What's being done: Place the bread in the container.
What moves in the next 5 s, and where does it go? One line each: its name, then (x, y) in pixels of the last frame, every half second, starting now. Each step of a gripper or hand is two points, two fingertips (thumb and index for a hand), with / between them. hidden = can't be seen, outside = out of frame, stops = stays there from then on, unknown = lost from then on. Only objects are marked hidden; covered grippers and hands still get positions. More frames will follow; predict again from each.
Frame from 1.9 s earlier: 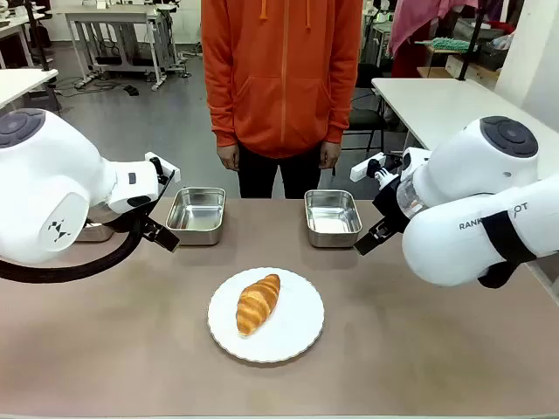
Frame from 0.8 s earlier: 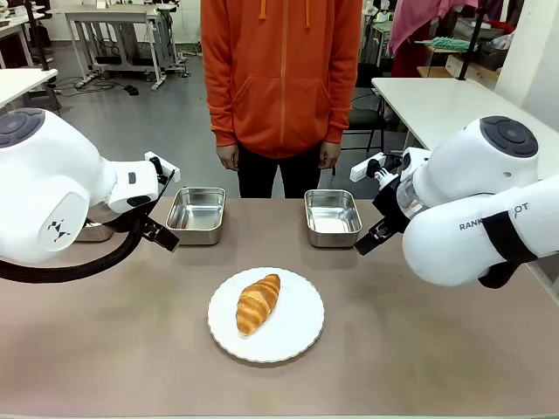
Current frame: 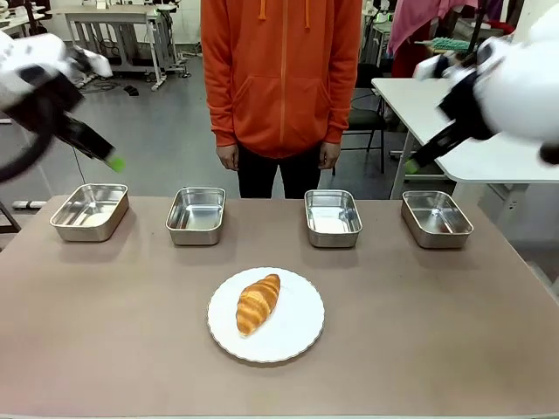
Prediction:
robot's left gripper: (120, 168)/(98, 155) (39, 165)/(44, 150) (47, 158)/(48, 144) outside outside (3, 87)/outside stops
robot's right gripper: (441, 149)/(413, 166) (490, 138)/(484, 159) (493, 137)/(483, 157) (536, 92)/(523, 106) (555, 80)/(542, 89) stops

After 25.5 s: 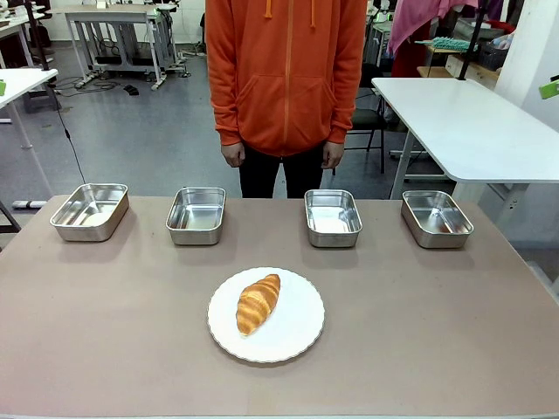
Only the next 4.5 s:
hand on the left: (243, 160)/(239, 165) (241, 161)/(239, 167) (240, 162)/(239, 168) (239, 162)/(238, 167) (238, 162)/(238, 168) (239, 163)/(238, 168) (246, 163)/(244, 168) (259, 164)/(257, 169) (265, 168)/(262, 172) (261, 165)/(258, 170)
hand on the right: (325, 162)/(324, 168) (325, 162)/(324, 168) (325, 163)/(323, 168) (324, 163)/(322, 168) (323, 164)/(322, 169) (335, 170)/(341, 176) (397, 174)/(418, 182) (405, 183)/(423, 190) stops

